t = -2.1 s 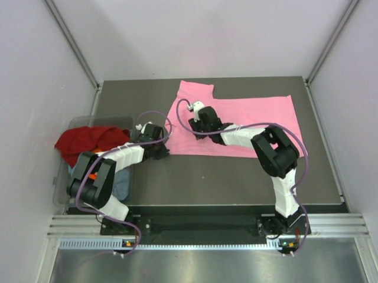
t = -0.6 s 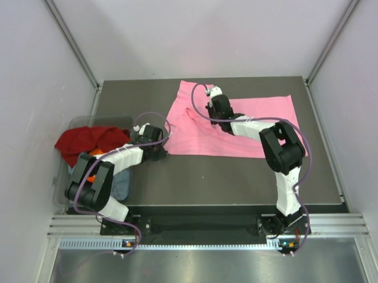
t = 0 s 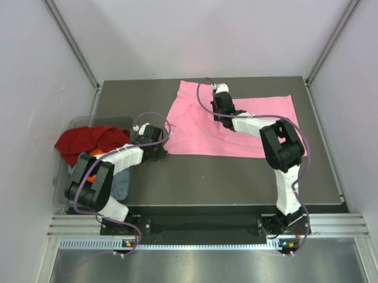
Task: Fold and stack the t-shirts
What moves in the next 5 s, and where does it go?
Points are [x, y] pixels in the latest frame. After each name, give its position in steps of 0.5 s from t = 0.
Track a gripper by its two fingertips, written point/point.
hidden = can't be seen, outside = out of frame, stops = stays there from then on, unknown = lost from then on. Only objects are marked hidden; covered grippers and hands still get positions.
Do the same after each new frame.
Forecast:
robot's left gripper: [163, 156]/[164, 155] [159, 159]/[162, 158] [162, 149]/[170, 146] [159, 154]/[163, 153] [159, 150]/[166, 148] [162, 153]/[165, 152] [156, 159]/[158, 158] [152, 168]/[154, 167] [155, 159]/[161, 156] [159, 159]/[164, 156] [162, 155]/[162, 155]
robot's right gripper: [218, 113]/[218, 113] [227, 117]/[230, 117] [263, 119]/[269, 121] [296, 144]/[301, 149] [302, 148]/[307, 153] [301, 154]/[302, 155] [302, 155]/[302, 155] [302, 163]/[302, 163] [301, 161]/[301, 161] stops

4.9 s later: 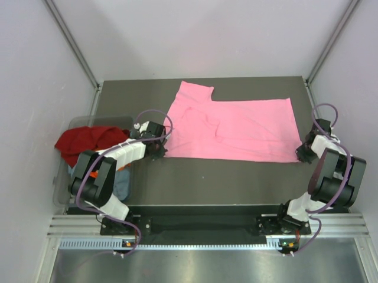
robot's left gripper: [162, 155]/[162, 155] [159, 160]/[159, 160] [155, 168]/[159, 167] [163, 116]/[171, 113] [167, 100]/[174, 98] [170, 98]/[177, 96] [172, 96]/[179, 94] [176, 95]/[178, 94] [179, 93]/[179, 93] [176, 90]/[176, 90] [174, 90]/[174, 90]
robot's right gripper: [301, 160]/[301, 160] [302, 160]/[302, 160] [301, 163]/[302, 164] [294, 128]/[301, 133] [277, 97]/[285, 100] [275, 98]/[283, 100] [280, 100]/[287, 103] [279, 99]/[284, 102] [282, 101]/[282, 101] [283, 101]/[283, 101] [285, 100]/[285, 100]

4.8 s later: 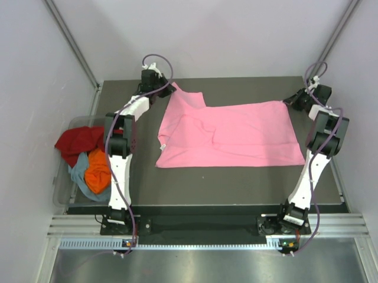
pink t-shirt: [227, 133] [228, 132] [228, 133] [229, 136] [230, 141] [230, 144] stops
robot's left gripper: [175, 89]/[175, 89] [174, 89]/[174, 89] [173, 95]/[173, 95] [171, 104]/[171, 104] [169, 117]/[169, 117] [167, 127]/[167, 127] [169, 137]/[169, 137] [170, 144]/[170, 144] [172, 149]/[172, 149] [167, 142]/[171, 141] [169, 132]/[172, 131]
robot's right gripper: [284, 101]/[284, 101] [286, 94]/[286, 94] [289, 96]/[289, 96] [293, 106]/[293, 106] [301, 113]/[301, 113] [300, 120]/[300, 120] [301, 121]/[301, 121] [300, 128]/[301, 129] [303, 134]/[304, 137] [275, 123]/[279, 126] [217, 124]/[222, 124]

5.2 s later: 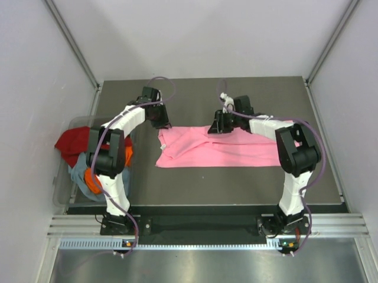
robot's left gripper: [168, 128]/[171, 127] [166, 132]/[167, 132] [165, 122]/[167, 121] [169, 129]/[171, 128] [168, 134]/[169, 133] [165, 129]/[166, 128] [165, 121]/[167, 121] [163, 130]/[164, 129] [160, 119]/[162, 118] [165, 134]/[169, 133] [157, 160]/[160, 159]
robot's right gripper: [208, 132]/[212, 132] [211, 143]/[212, 143] [210, 142]/[213, 142] [204, 135]/[208, 135] [205, 140]/[207, 140] [207, 141]/[208, 141] [202, 127]/[204, 126] [200, 127]/[202, 127] [204, 119]/[206, 118] [238, 110]/[243, 112] [256, 132]/[261, 134]

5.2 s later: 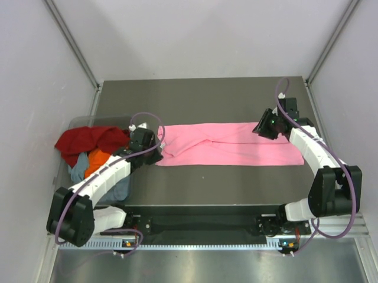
robot's left gripper: [162, 157]/[162, 157] [161, 163]/[161, 163] [157, 153]/[159, 152] [155, 162]/[158, 161] [158, 163]/[158, 163] [158, 156]/[158, 156] [153, 157]/[158, 156] [157, 126]/[162, 124] [160, 128]/[165, 127] [162, 125]/[162, 125] [167, 112]/[167, 112]
robot's right gripper: [254, 131]/[259, 134] [251, 133]/[255, 135] [249, 132]/[254, 134] [247, 133]/[252, 136] [247, 132]/[252, 135] [246, 133]/[251, 135] [246, 132]/[251, 134] [245, 131]/[251, 134] [245, 130]/[250, 133] [244, 129]/[249, 132] [244, 127]/[249, 130]

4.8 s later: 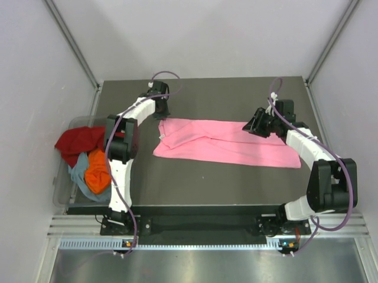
pink t-shirt: [228, 142] [226, 135] [226, 132] stops
robot's left gripper: [164, 119]/[164, 119] [171, 100]/[171, 100] [174, 94]/[177, 93] [164, 96]/[164, 96] [160, 116]/[160, 116] [157, 116]/[157, 116] [158, 118]/[158, 118] [157, 119]/[157, 118] [153, 115]/[158, 113] [152, 124]/[156, 120] [152, 128]/[156, 123]
robot's right gripper: [244, 128]/[249, 131] [243, 121]/[248, 123] [244, 117]/[249, 120] [245, 121]/[251, 124] [247, 121]/[253, 124] [247, 122]/[253, 125] [248, 123]/[254, 125] stops

